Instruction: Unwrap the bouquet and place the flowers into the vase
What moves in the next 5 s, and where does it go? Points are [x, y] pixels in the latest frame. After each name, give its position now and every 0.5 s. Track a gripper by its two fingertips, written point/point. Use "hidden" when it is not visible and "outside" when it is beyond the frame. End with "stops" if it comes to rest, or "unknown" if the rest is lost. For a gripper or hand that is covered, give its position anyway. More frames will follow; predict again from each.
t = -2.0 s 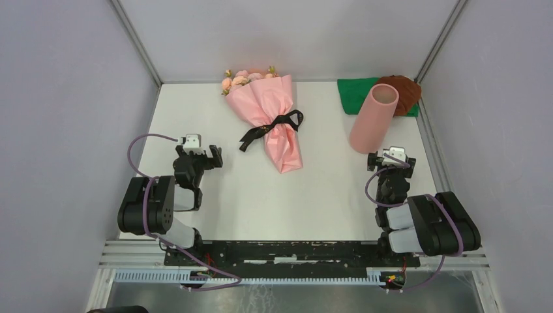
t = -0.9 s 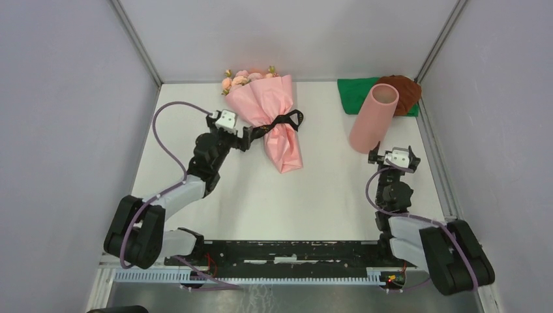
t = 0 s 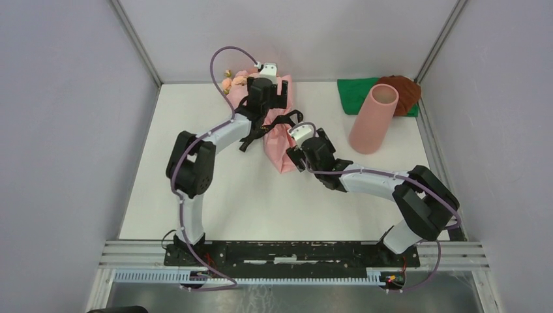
pink wrapped flower bouquet: [264, 113] [265, 116] [266, 130] [263, 140] [259, 141] stops
black ribbon: [272, 127] [271, 130] [268, 143] [264, 155] [257, 158] stops
robot's left gripper: [261, 92]/[283, 95] [259, 97]/[278, 97] [258, 122]/[276, 122] [260, 121]/[279, 120] [247, 122]/[268, 119] [224, 146]/[237, 129] [217, 161]/[220, 142] [223, 163]/[224, 146] [232, 157]/[232, 144] [237, 161]/[237, 152] [240, 159]/[240, 158]
robot's right gripper: [300, 155]/[320, 142] [291, 150]/[312, 137] [297, 145]/[318, 134] [298, 164]/[318, 154] [283, 173]/[302, 160] [300, 151]/[322, 140] [299, 159]/[319, 147] [300, 160]/[319, 148] stops

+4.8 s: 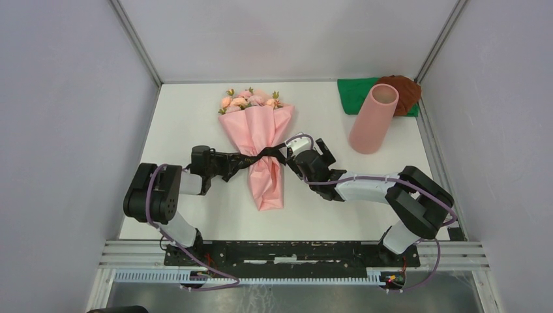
black ribbon: [256, 158] [256, 158] [248, 154] [248, 156] [248, 156] [248, 155] [249, 155] [249, 155] [250, 155] [258, 144] [266, 148]
robot's left gripper: [239, 160]/[239, 154] [241, 158]/[241, 158] [227, 129]/[227, 129] [227, 138]/[227, 138] [227, 139]/[227, 139] [226, 140]/[226, 140] [227, 142]/[227, 142] [227, 141]/[227, 141] [227, 141]/[227, 141] [217, 144]/[217, 144] [196, 139]/[196, 139]
robot's right gripper: [303, 162]/[322, 150] [304, 163]/[323, 151] [299, 154]/[313, 145] [280, 145]/[291, 136] [281, 142]/[290, 136] [274, 149]/[288, 136] [279, 144]/[287, 135] [274, 150]/[281, 142] [281, 146]/[281, 146] [298, 135]/[298, 135] [308, 133]/[308, 133]

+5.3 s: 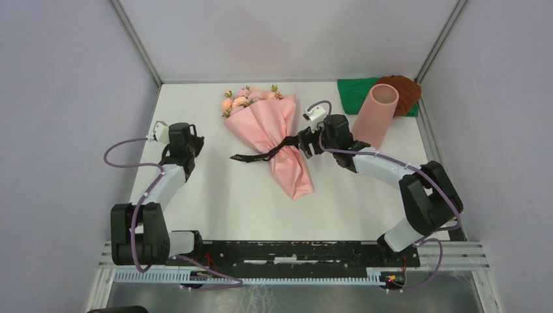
robot's left gripper: [200, 138]/[200, 138] [216, 153]/[225, 138] [231, 162]/[234, 146] [235, 164]/[237, 149] [239, 160]/[241, 153] [245, 153]/[245, 153] [238, 138]/[238, 138] [240, 154]/[243, 143] [240, 161]/[243, 150] [246, 164]/[248, 159] [248, 152]/[249, 147]
robot's right gripper: [300, 146]/[316, 136] [287, 166]/[301, 153] [283, 174]/[296, 161] [284, 173]/[297, 160] [285, 173]/[299, 160] stops

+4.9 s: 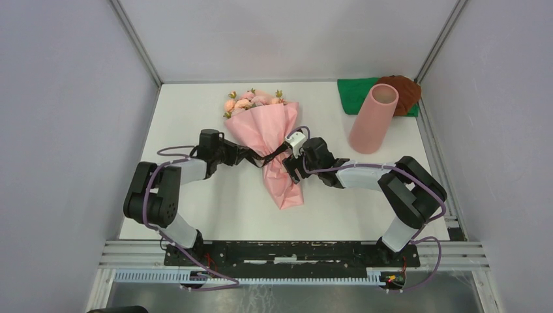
black ribbon: [265, 157] [265, 156] [264, 156] [263, 156] [263, 156] [263, 155] [263, 155] [259, 153] [255, 152] [250, 150] [246, 149]
robot's left gripper: [247, 153]/[248, 148] [248, 154]/[251, 147] [236, 136]/[239, 127] [232, 160]/[234, 150] [240, 155]/[239, 146] [240, 151]/[240, 146] [240, 148]/[240, 148] [232, 146]/[232, 146] [219, 147]/[219, 147] [200, 131]/[200, 131] [193, 127]/[193, 127]
robot's right gripper: [288, 173]/[302, 160] [288, 173]/[302, 160] [288, 173]/[302, 160] [288, 173]/[302, 161] [288, 173]/[302, 161] [288, 174]/[302, 161] [288, 174]/[302, 162] [288, 174]/[302, 162] [288, 174]/[302, 162] [286, 173]/[300, 160] [267, 146]/[281, 133]

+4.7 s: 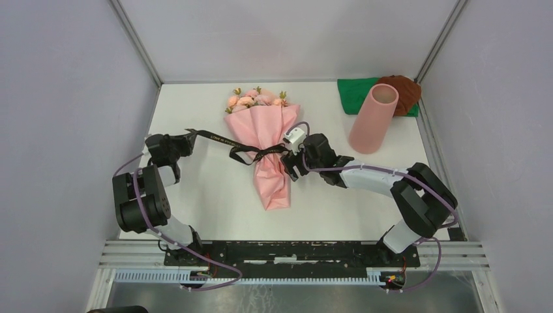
black ribbon: [247, 150] [246, 149] [243, 145] [235, 140] [229, 141] [231, 145] [233, 149] [235, 150] [237, 150] [244, 149] [257, 146]
robot's left gripper: [196, 132]/[196, 132] [193, 128]/[193, 128] [187, 116]/[187, 116] [163, 93]/[163, 93] [146, 80]/[145, 75] [199, 95]/[206, 75] [238, 126]/[252, 111] [245, 136]/[259, 122] stops
robot's right gripper: [285, 170]/[299, 156] [248, 130]/[259, 119] [253, 141]/[258, 137] [259, 141]/[265, 136] [257, 143]/[265, 137] [259, 130]/[271, 118] [287, 161]/[299, 149] [285, 160]/[297, 148] [284, 150]/[287, 147] [294, 140]/[294, 140] [329, 109]/[329, 109]

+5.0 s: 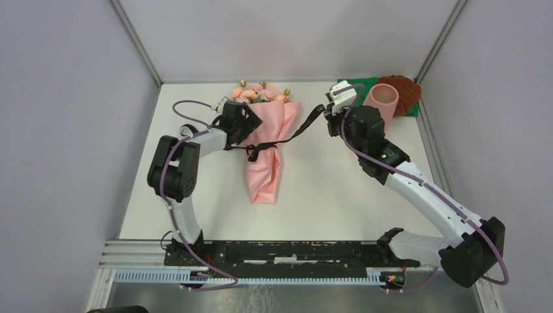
black ribbon: [257, 146] [259, 148] [261, 150] [261, 150] [261, 150] [261, 150] [261, 149] [262, 147] [263, 145] [263, 141] [269, 129]
robot's right gripper: [326, 110]/[326, 110] [359, 100]/[359, 100] [320, 120]/[336, 110] [287, 145]/[296, 136] [266, 147]/[274, 138] [270, 149]/[275, 143] [274, 146]/[274, 146] [278, 136]/[278, 136] [282, 131]/[282, 131] [281, 111]/[281, 111] [291, 87]/[291, 87]

